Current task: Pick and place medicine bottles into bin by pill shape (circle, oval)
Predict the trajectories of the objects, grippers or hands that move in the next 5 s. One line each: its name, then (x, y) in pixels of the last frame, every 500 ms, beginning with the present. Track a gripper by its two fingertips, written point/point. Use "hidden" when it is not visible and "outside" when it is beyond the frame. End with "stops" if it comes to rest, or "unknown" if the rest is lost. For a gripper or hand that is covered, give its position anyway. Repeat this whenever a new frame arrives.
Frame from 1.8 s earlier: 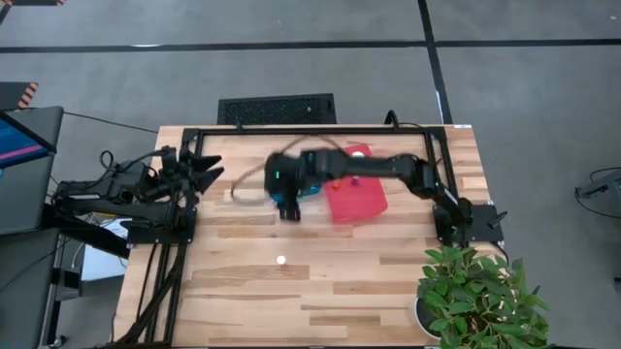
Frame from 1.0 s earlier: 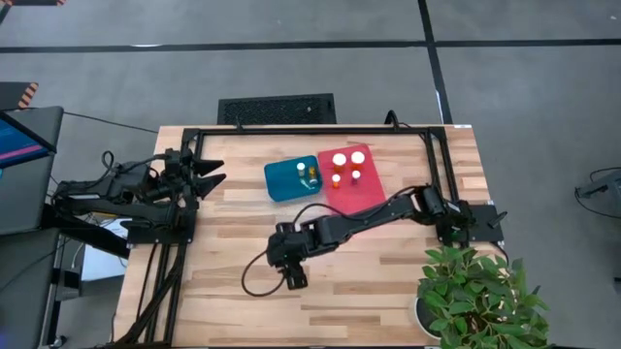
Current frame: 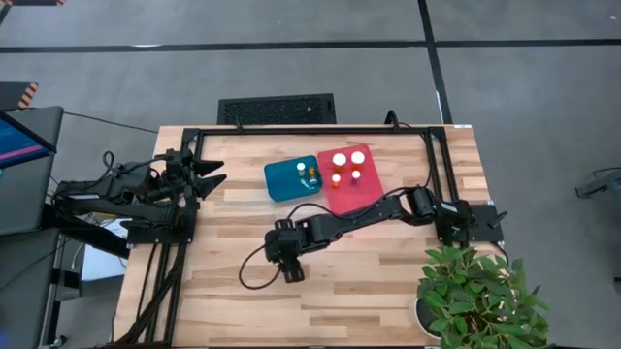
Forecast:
robot's left gripper: (223, 164)/(225, 176) (223, 164)/(225, 176) (223, 164)/(225, 176) (222, 162)/(224, 174) (220, 158)/(223, 169) (217, 153)/(220, 162) stops
robot's right gripper: (278, 267)/(275, 251) (282, 267)/(279, 256) (278, 255)/(277, 248) (280, 177)/(282, 170) (285, 181)/(287, 174) (286, 176)/(287, 170) (287, 173)/(288, 167) (284, 172)/(285, 165) (286, 174)/(287, 167) stops

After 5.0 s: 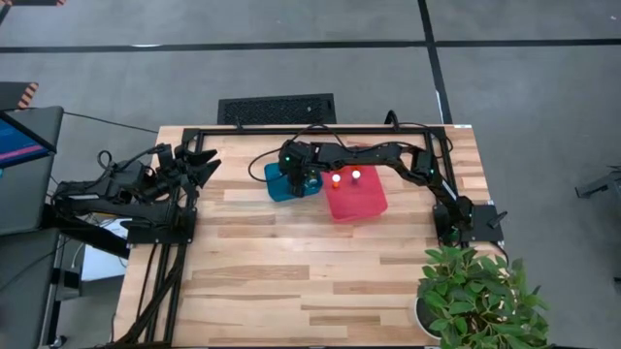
robot's left gripper: (216, 152)/(220, 161) (216, 152)/(220, 161) (215, 151)/(219, 160) (213, 150)/(219, 157) (212, 151)/(215, 162) (231, 171)/(233, 181) (241, 182)/(241, 192) (238, 174)/(241, 183) stops
robot's right gripper: (288, 178)/(290, 169) (288, 180)/(291, 168) (284, 170)/(287, 157) (317, 130)/(321, 114) (375, 145)/(378, 131) (389, 182)/(389, 170) (388, 188)/(389, 177) stops

